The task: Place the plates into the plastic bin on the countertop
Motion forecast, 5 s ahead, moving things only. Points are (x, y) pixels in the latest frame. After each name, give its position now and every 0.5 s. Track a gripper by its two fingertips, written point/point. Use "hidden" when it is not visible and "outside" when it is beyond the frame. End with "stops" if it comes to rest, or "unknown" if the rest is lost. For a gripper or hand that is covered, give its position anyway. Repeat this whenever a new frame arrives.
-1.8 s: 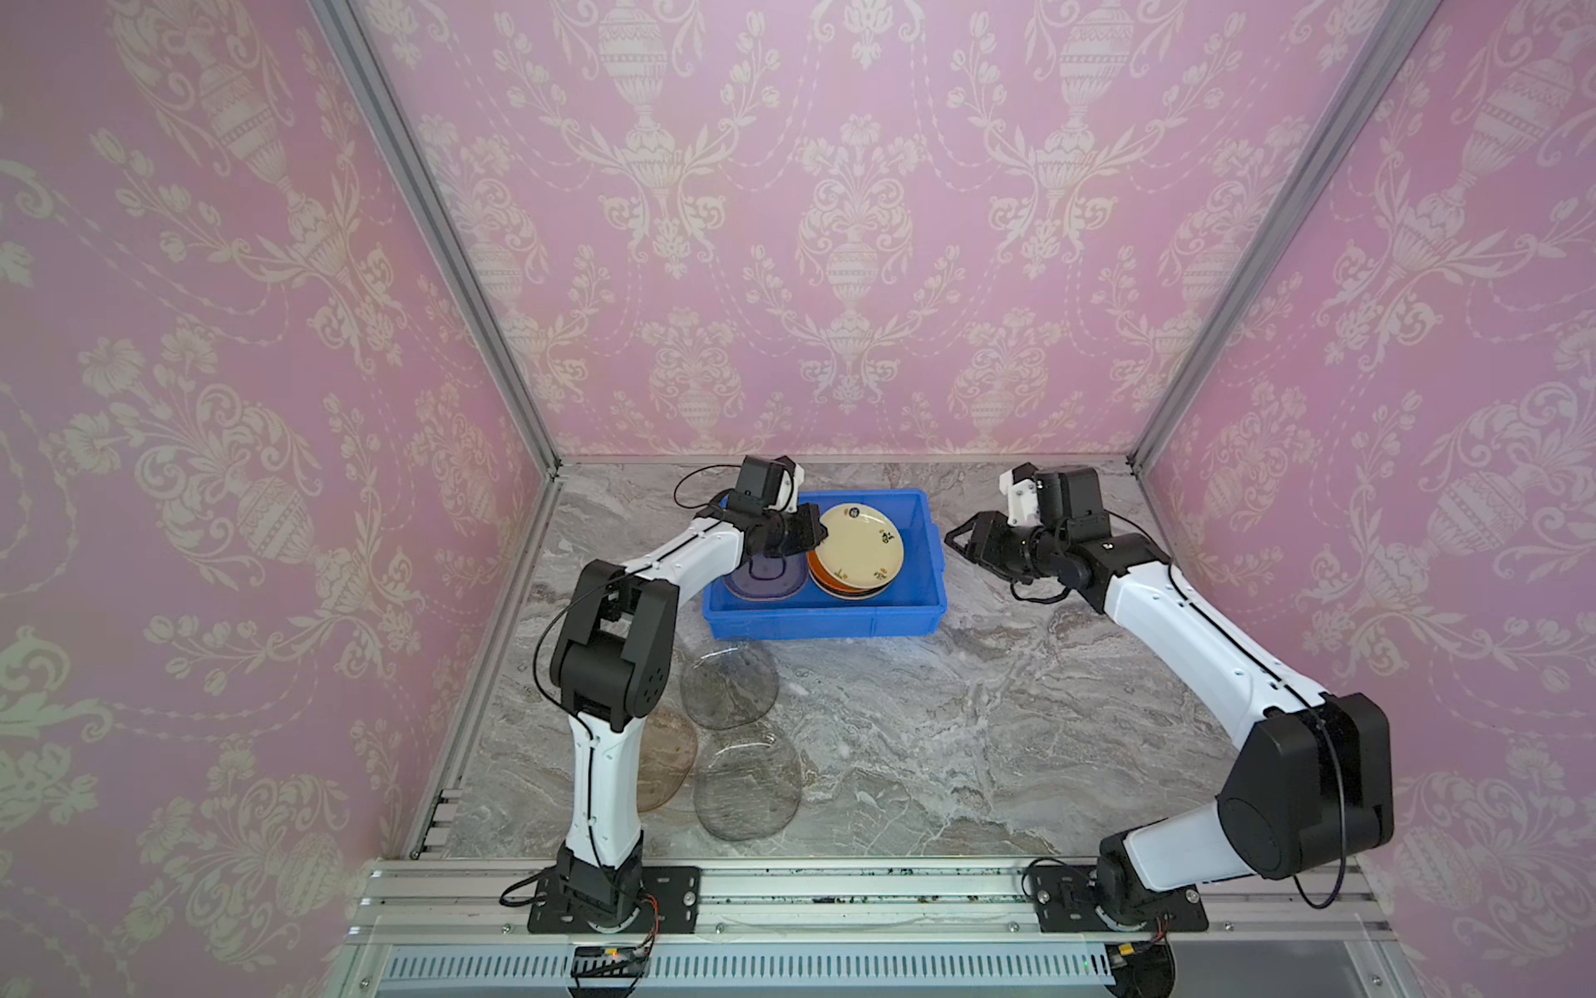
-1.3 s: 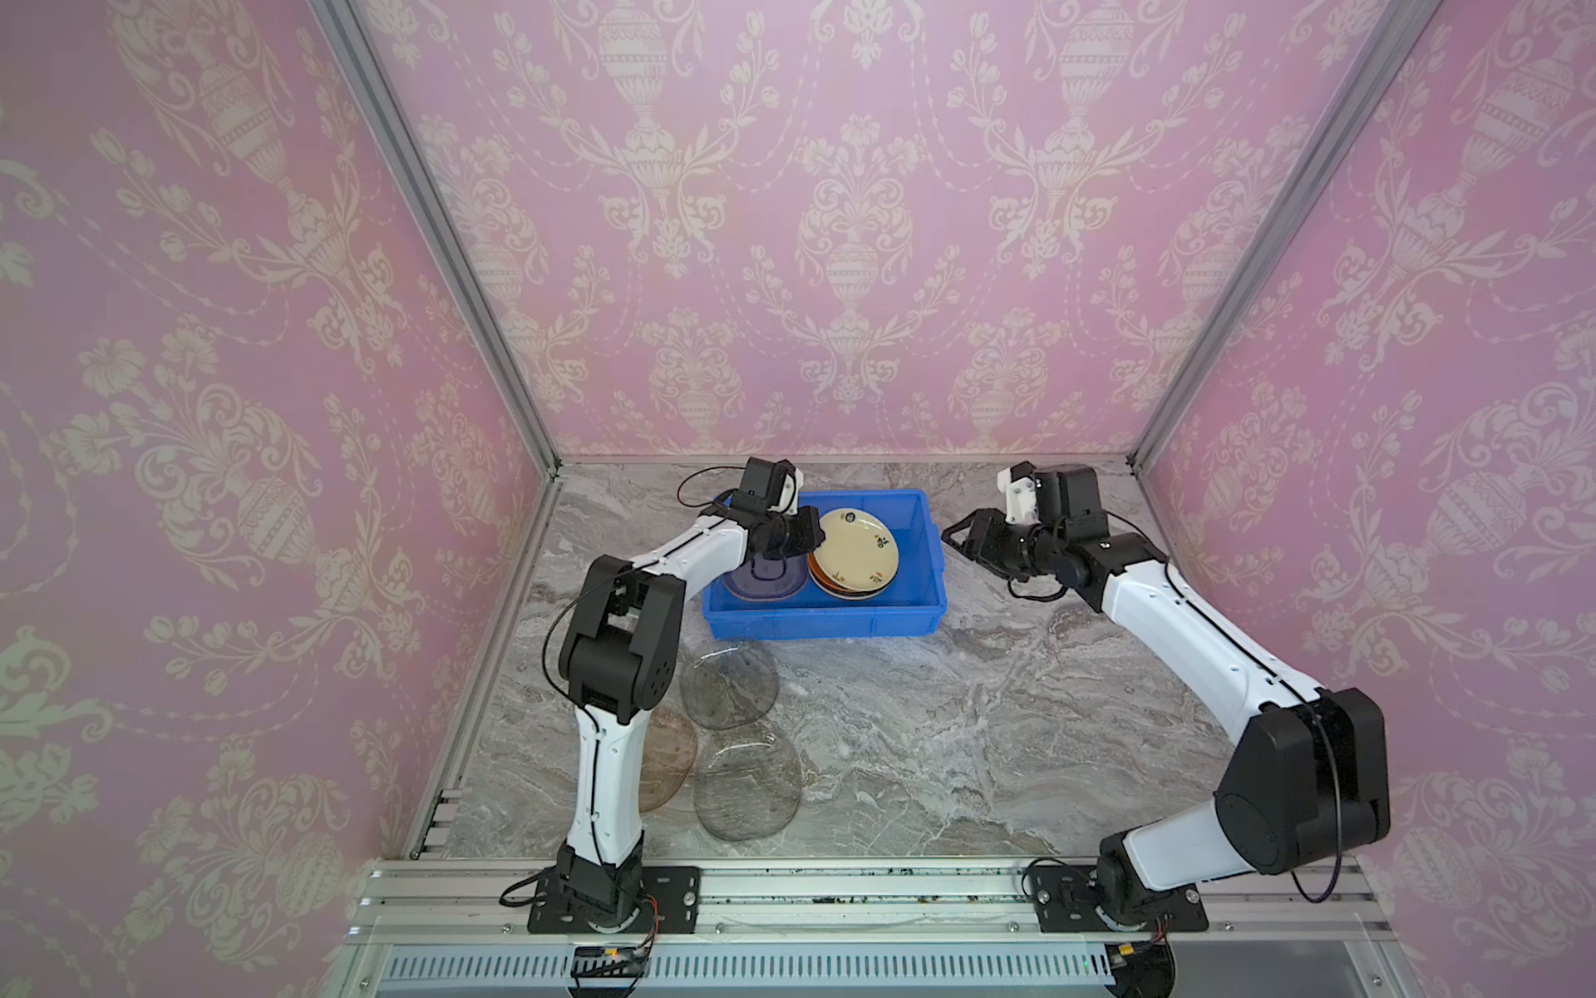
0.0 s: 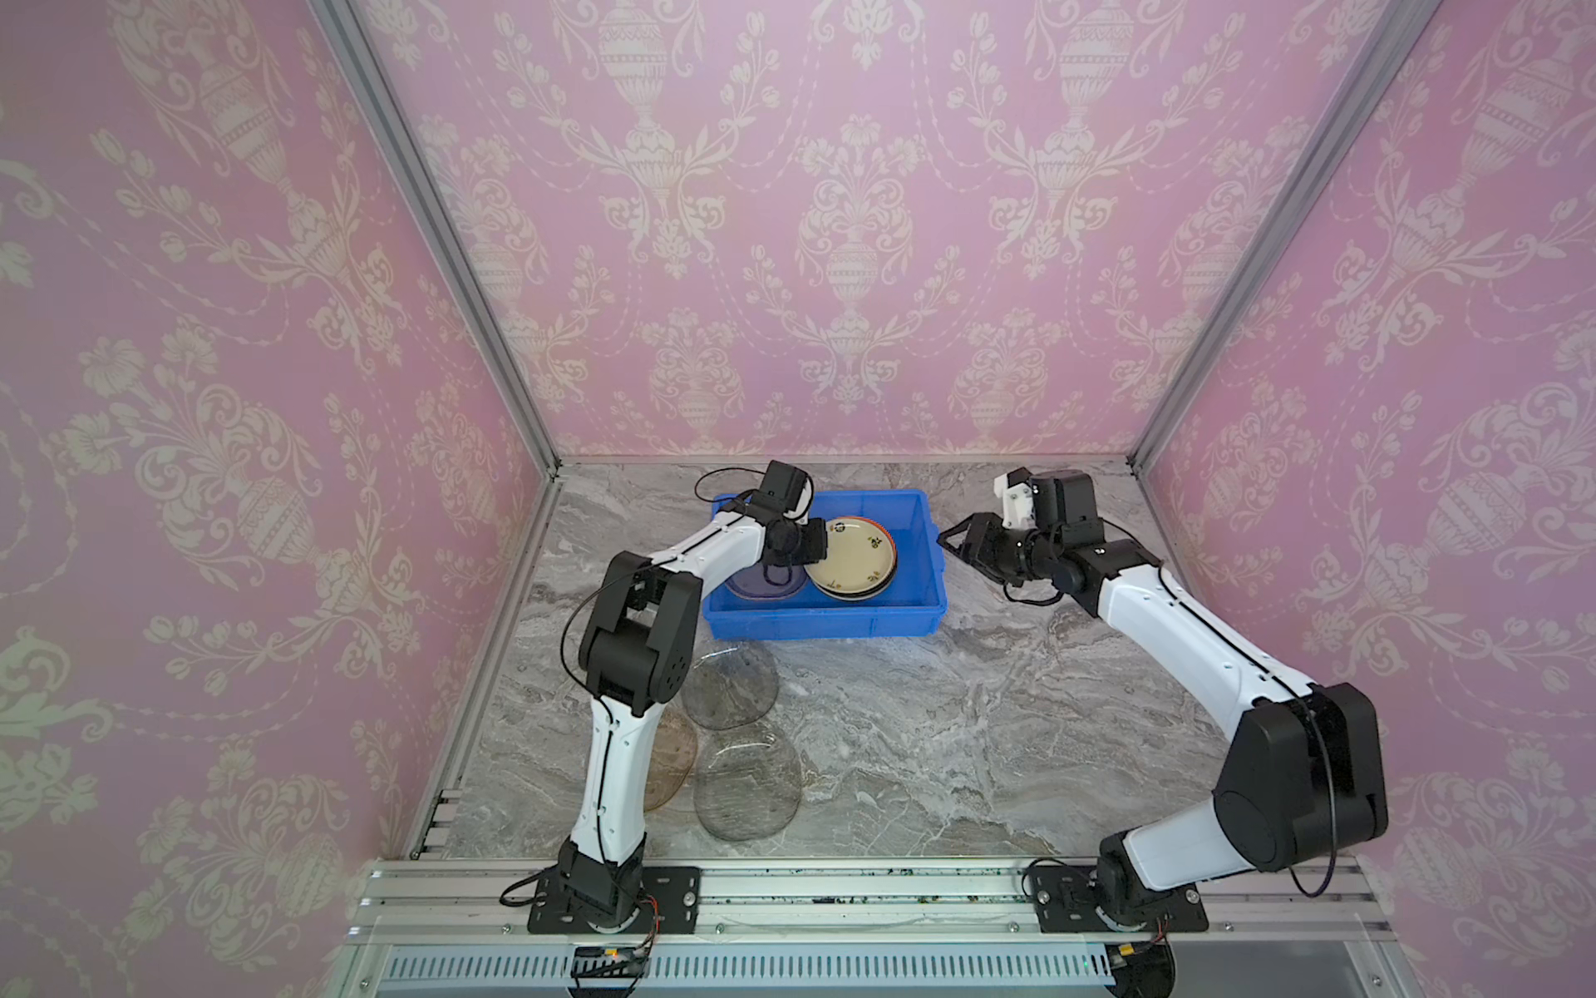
robot's left gripper: (814, 550)/(821, 550) (816, 545)/(827, 543) (788, 527)/(820, 527) (795, 549)/(822, 549) (827, 553)/(854, 554) (788, 559)/(826, 557) (779, 556)/(820, 553) (811, 554)/(850, 552) (821, 554)/(860, 552) (769, 502)/(828, 501) (741, 588)/(799, 587)
robot's right gripper: (940, 538)/(958, 550) (940, 540)/(958, 552) (939, 542)/(957, 554) (939, 542)/(957, 554) (941, 549)/(960, 562) (939, 551)/(957, 564) (934, 551)/(952, 563) (932, 551)/(951, 564) (932, 552)/(950, 564) (857, 672)/(869, 672) (820, 749)/(835, 747)

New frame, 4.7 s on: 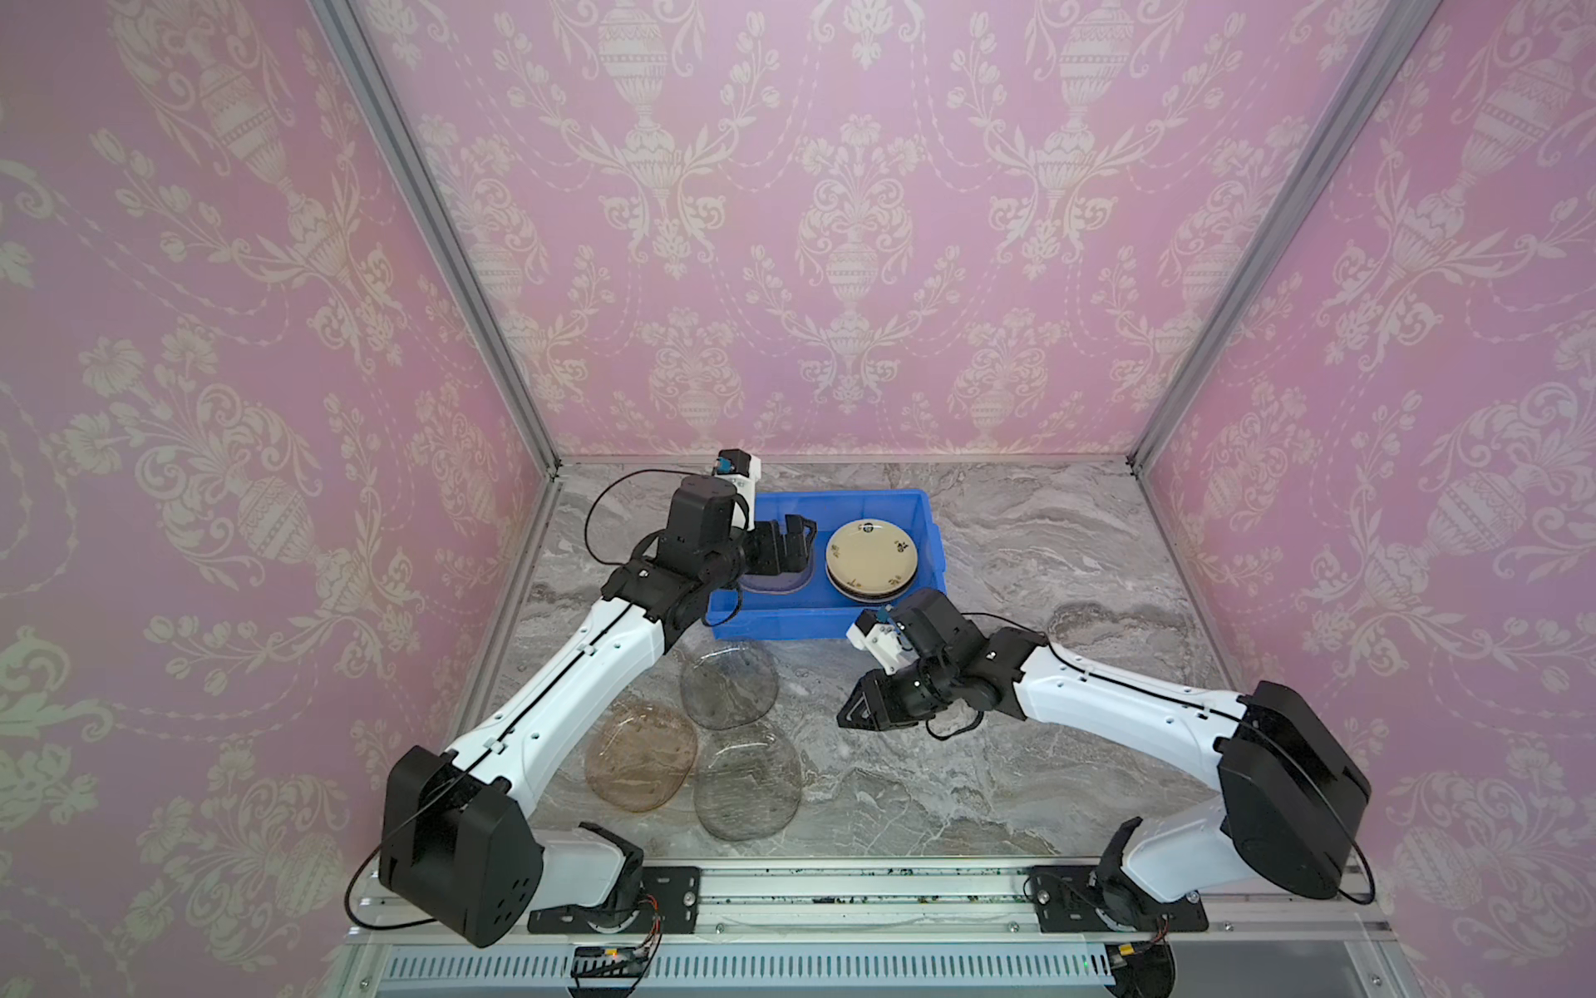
clear grey glass plate: (748, 786) (748, 786) (748, 786) (748, 786) (748, 786) (746, 786) (750, 786) (762, 703) (774, 599) (779, 538) (777, 542)
robot's left gripper: (755, 528)/(814, 528) (737, 595)/(794, 593) (747, 617)/(799, 609) (745, 628)/(796, 619) (745, 633)/(796, 623) (744, 633)/(795, 623) (738, 630)/(789, 619) (715, 574)/(769, 564) (698, 524)/(749, 510) stops
robot's right gripper: (839, 721)/(852, 720) (821, 754)/(835, 754) (809, 772)/(822, 772) (789, 771)/(798, 771) (792, 771)/(797, 771) (790, 771)/(793, 771) (791, 772)/(793, 772) (823, 744)/(824, 744) (849, 519)/(850, 519) (825, 537)/(826, 537) (815, 545)/(816, 545)

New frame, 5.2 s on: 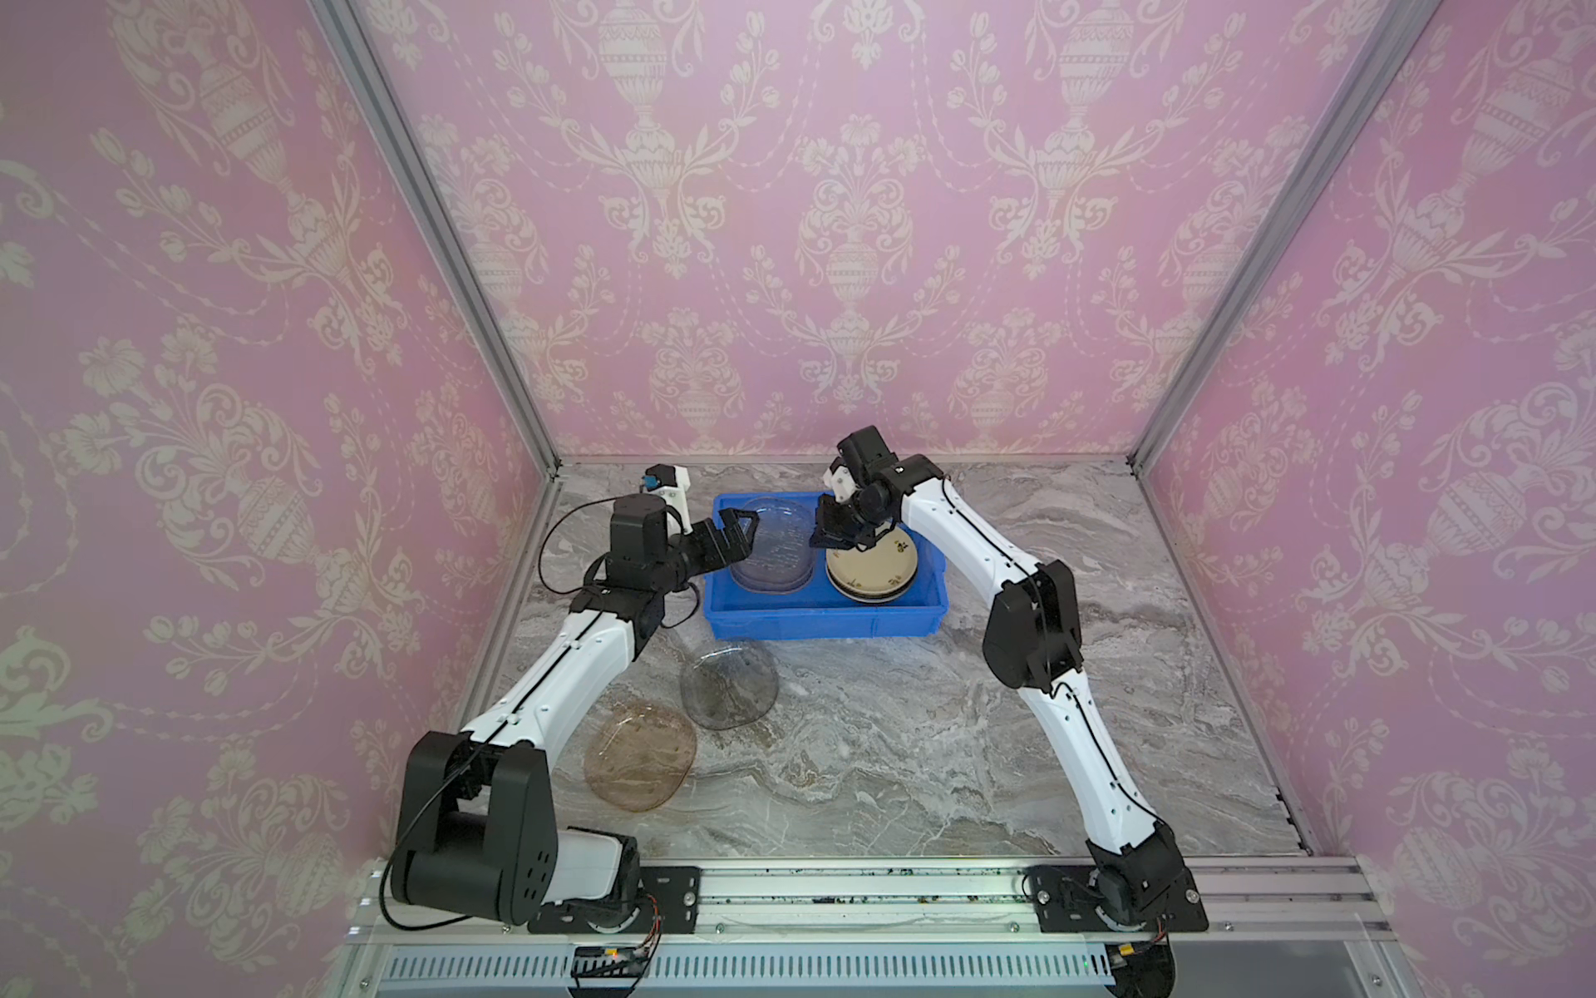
robot's left gripper: (708, 532)/(756, 517) (708, 535)/(757, 519) (709, 539)/(757, 523) (710, 539)/(757, 523) (710, 541)/(758, 525) (709, 548)/(757, 532) (671, 569)/(720, 549) (663, 562)/(713, 544) (664, 596)/(712, 577) (654, 601)/(705, 581) (652, 605)/(705, 584)
robot's right gripper: (813, 542)/(814, 542) (806, 549)/(811, 550) (802, 546)/(821, 549) (803, 538)/(819, 541) (798, 547)/(813, 549) (792, 546)/(807, 548) (748, 574)/(802, 561) (789, 605)/(844, 606) (784, 675)/(826, 697) (718, 703)/(757, 720) (684, 756)/(706, 763)

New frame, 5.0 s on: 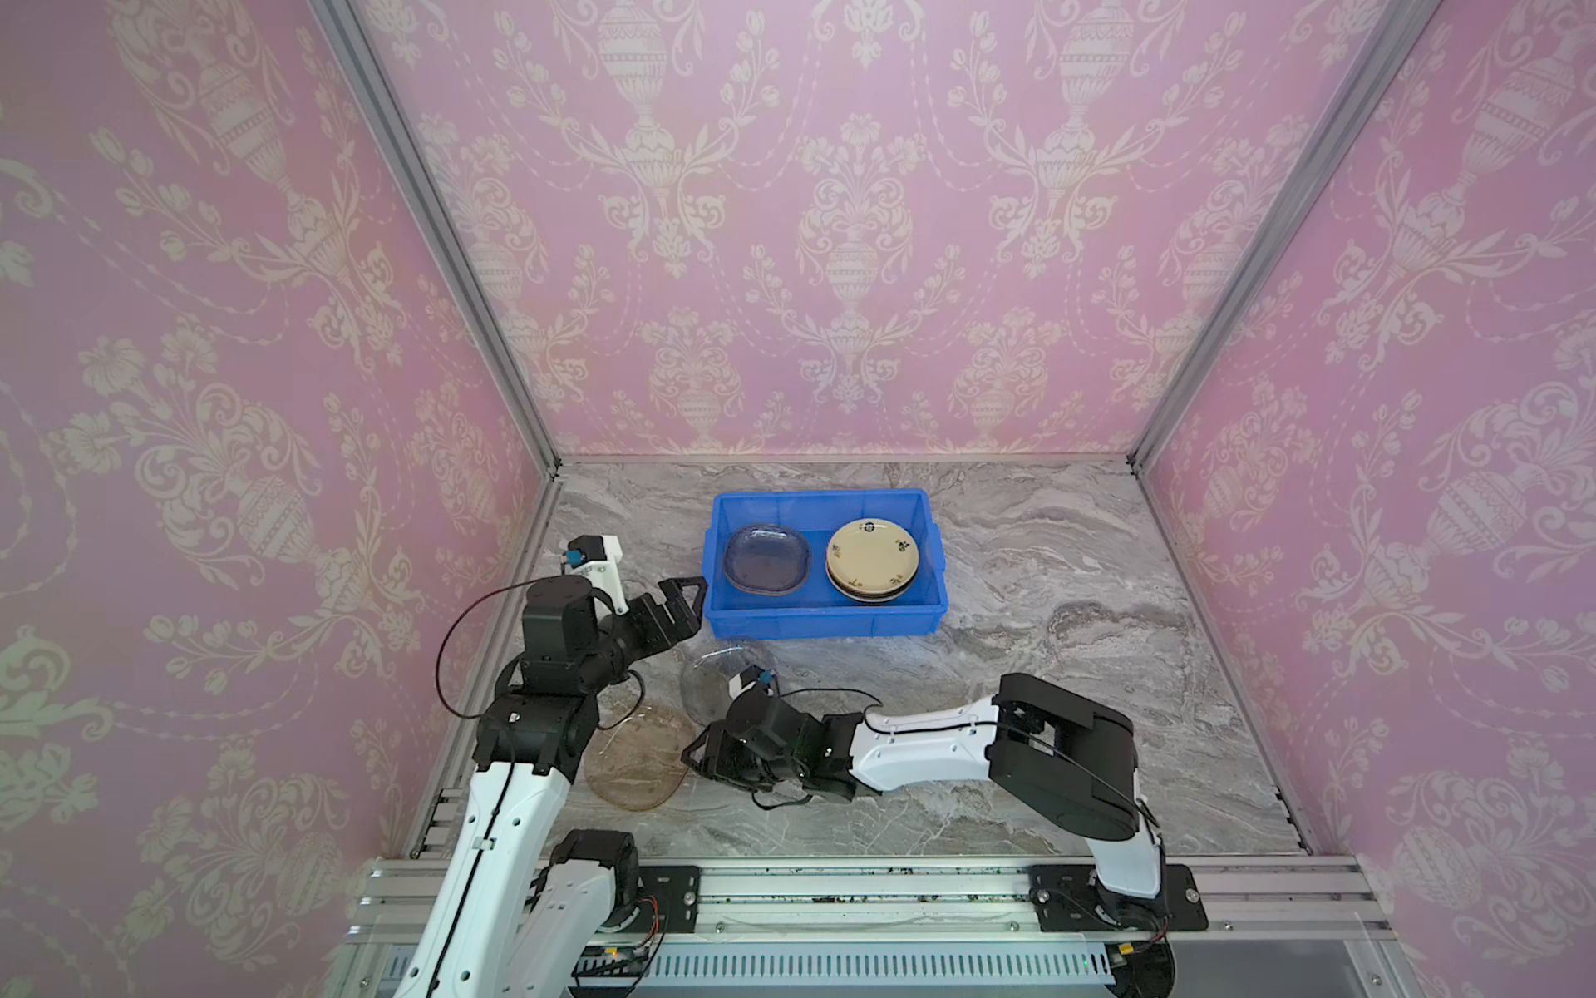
amber glass plate: (638, 756) (638, 756) (635, 759) (639, 753) (683, 698) (757, 595) (776, 524) (774, 533) (768, 544) stops
robot's left gripper: (652, 605)/(705, 584) (654, 608)/(707, 589) (662, 610)/(715, 593) (663, 609)/(716, 592) (661, 579)/(715, 562) (665, 548)/(716, 526) (685, 527)/(729, 509) (708, 508)/(742, 495) stops
robot's right gripper: (684, 756)/(706, 763) (680, 764)/(700, 774) (676, 775)/(682, 778) (666, 773)/(667, 773) (738, 697)/(739, 697) (812, 583)/(813, 583) (820, 526)/(821, 526) (810, 533)/(811, 534) (803, 543)/(804, 544) (804, 548)/(804, 548) (808, 558)/(809, 558)

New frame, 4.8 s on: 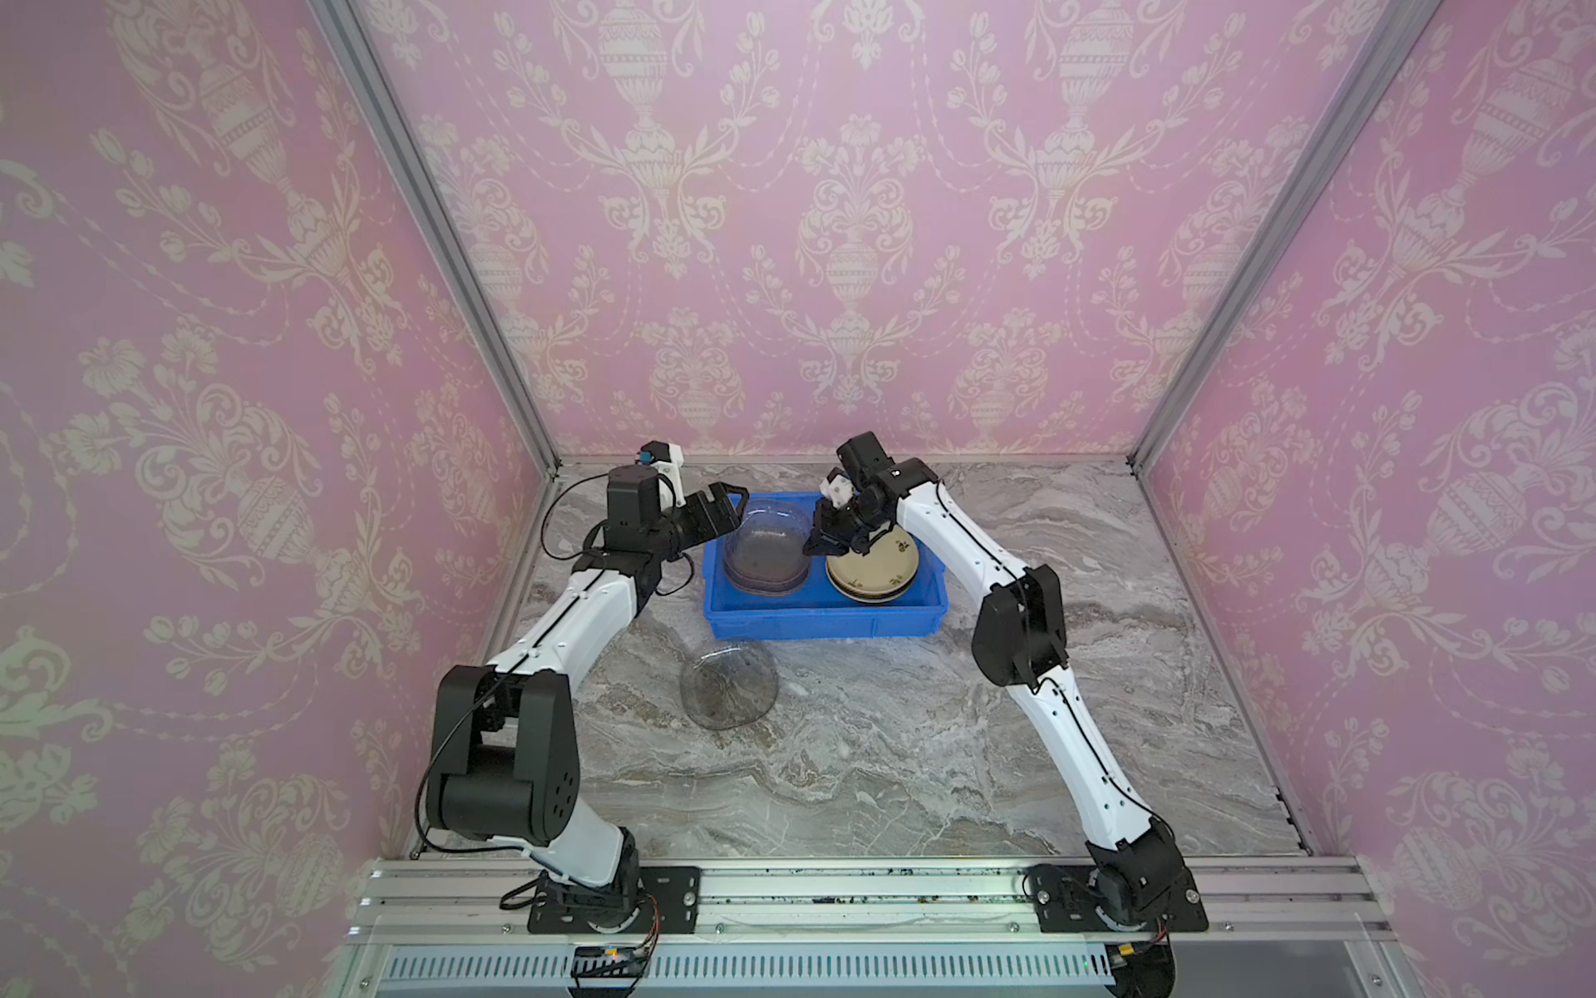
clear grey glass plate: (728, 684) (728, 684) (728, 684) (728, 684) (728, 684) (728, 684) (728, 684) (731, 684) (733, 684) (742, 684) (766, 703)
robot's left gripper: (705, 510)/(746, 494) (706, 507)/(746, 490) (706, 508)/(747, 491) (707, 507)/(747, 490) (697, 564)/(741, 542) (669, 665)/(701, 644) (670, 721)/(695, 700) (685, 699)/(696, 690) (685, 699)/(694, 692) (694, 690)/(696, 689) (706, 695)/(708, 694)
robot's right gripper: (806, 551)/(806, 551) (811, 568)/(812, 568) (802, 569)/(814, 574) (807, 550)/(814, 553) (785, 546)/(793, 548) (787, 645)/(796, 646) (791, 644)/(799, 644) (795, 641)/(803, 642) (798, 641)/(806, 642) (800, 647)/(808, 648) (814, 647)/(823, 647)

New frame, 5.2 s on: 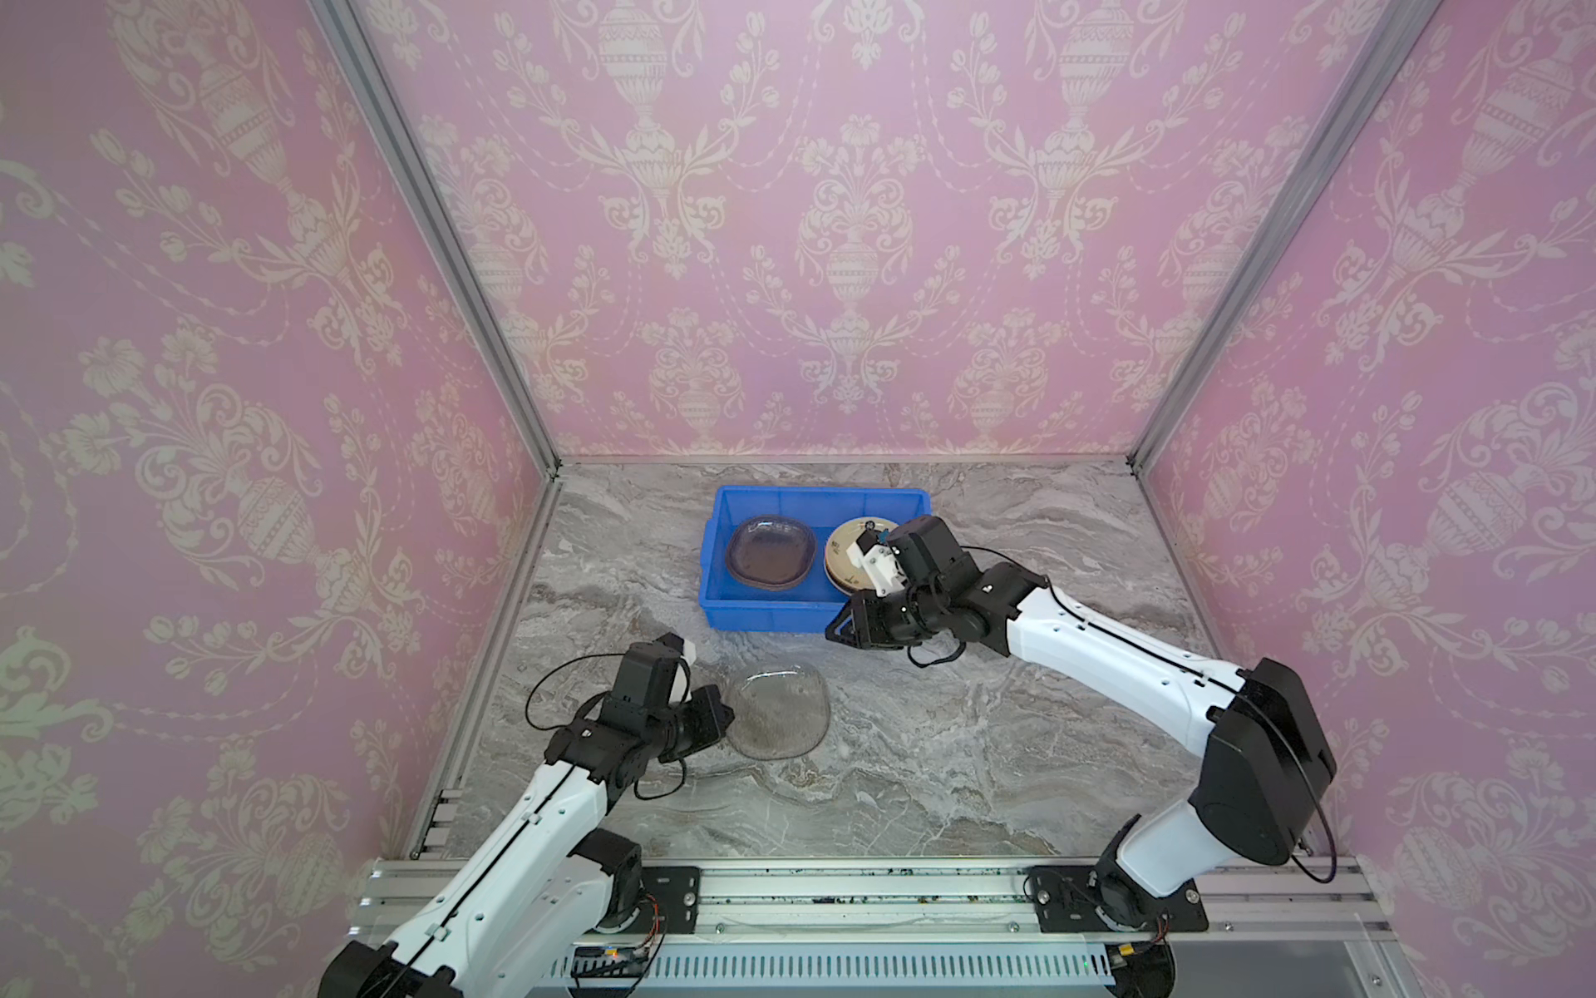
clear grey glass plate: (775, 711) (787, 704) (786, 674) (789, 664) (788, 646) (780, 579) (767, 540) stops
robot's left gripper: (730, 716)/(732, 715) (742, 707)/(743, 707) (736, 680)/(737, 679) (740, 668)/(742, 668) (739, 662)/(745, 660) (684, 569)/(747, 554) (673, 524)/(730, 508) (682, 522)/(736, 505) stops
robot's right gripper: (828, 633)/(841, 634) (848, 625)/(864, 627) (849, 647)/(868, 649) (833, 655)/(847, 656) (826, 653)/(828, 653) (812, 560)/(813, 560) (800, 522)/(802, 523) (802, 538)/(803, 539) (802, 551)/(805, 553) (799, 548)/(810, 556) (805, 547)/(817, 555)

